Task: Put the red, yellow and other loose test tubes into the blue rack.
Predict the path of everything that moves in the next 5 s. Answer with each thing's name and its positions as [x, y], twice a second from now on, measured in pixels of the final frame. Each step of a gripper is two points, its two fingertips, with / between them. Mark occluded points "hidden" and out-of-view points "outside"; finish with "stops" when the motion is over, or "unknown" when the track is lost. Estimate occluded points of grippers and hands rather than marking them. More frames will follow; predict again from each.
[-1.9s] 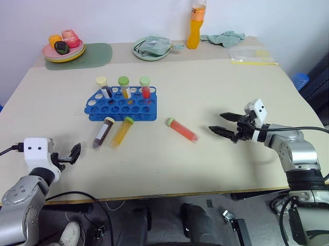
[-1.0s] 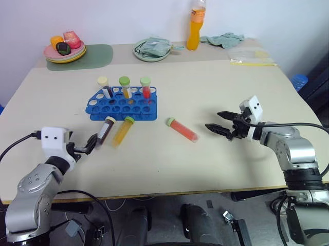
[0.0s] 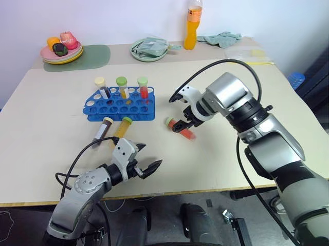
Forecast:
red test tube with green cap: [182, 130] [167, 117] [151, 103] [138, 94] [136, 95] [137, 96] [141, 101] [140, 104] [139, 104] [139, 104] [142, 103]
yellow test tube with green cap: [122, 133] [120, 133] [119, 133] [117, 134] [117, 134] [117, 134] [119, 133] [118, 133] [114, 134] [109, 134] [118, 110]
left gripper: [146, 145]/[162, 160] [133, 139]/[151, 153] [120, 134]/[139, 145] [109, 130]/[129, 139] [107, 133]/[128, 142] [108, 132]/[129, 141] [101, 125]/[122, 131] [105, 122]/[126, 127] [108, 125]/[126, 131] [105, 128]/[117, 132] [112, 105]/[124, 107]
right gripper: [174, 129]/[185, 115] [158, 114]/[169, 104] [143, 100]/[153, 93] [132, 90]/[142, 86] [129, 90]/[138, 87] [130, 91]/[139, 88] [140, 101]/[153, 86] [149, 125]/[158, 102] [151, 142]/[156, 116] [150, 146]/[154, 119] [144, 141]/[152, 117]

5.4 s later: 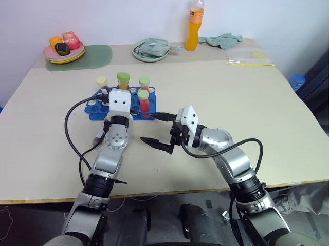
yellow test tube with green cap: [124, 91] [125, 93] [125, 94] [124, 100] [123, 103] [123, 103] [125, 103] [126, 103] [124, 103] stops
dark brown test tube with cream cap: [103, 132] [103, 132] [103, 132] [103, 132] [103, 132] [101, 132] [82, 107] [73, 85] [100, 91] [103, 92] [103, 95]
left gripper: [118, 87]/[129, 87] [119, 88]/[130, 88] [118, 89]/[131, 89] [81, 72]/[108, 71] [68, 116]/[96, 119] [96, 128]/[111, 131] [76, 105]/[91, 106] [67, 84]/[80, 83] [93, 87]/[105, 86] [96, 87]/[108, 87] [96, 90]/[108, 88]
right gripper: [140, 138]/[150, 115] [140, 137]/[150, 115] [140, 137]/[150, 115] [140, 138]/[150, 115] [147, 142]/[154, 118] [146, 154]/[150, 127] [145, 149]/[152, 125] [141, 142]/[153, 122] [142, 137]/[156, 120] stops

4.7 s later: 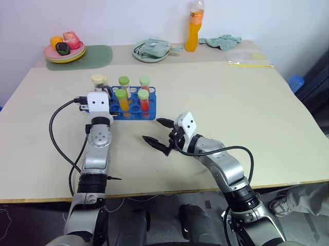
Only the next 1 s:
dark brown test tube with cream cap: [102, 92] [104, 97] [102, 103]
left gripper: [96, 87]/[107, 87] [96, 91]/[108, 90] [74, 106]/[98, 107]
right gripper: [142, 136]/[156, 119] [142, 136]/[156, 119] [169, 128]/[181, 110]

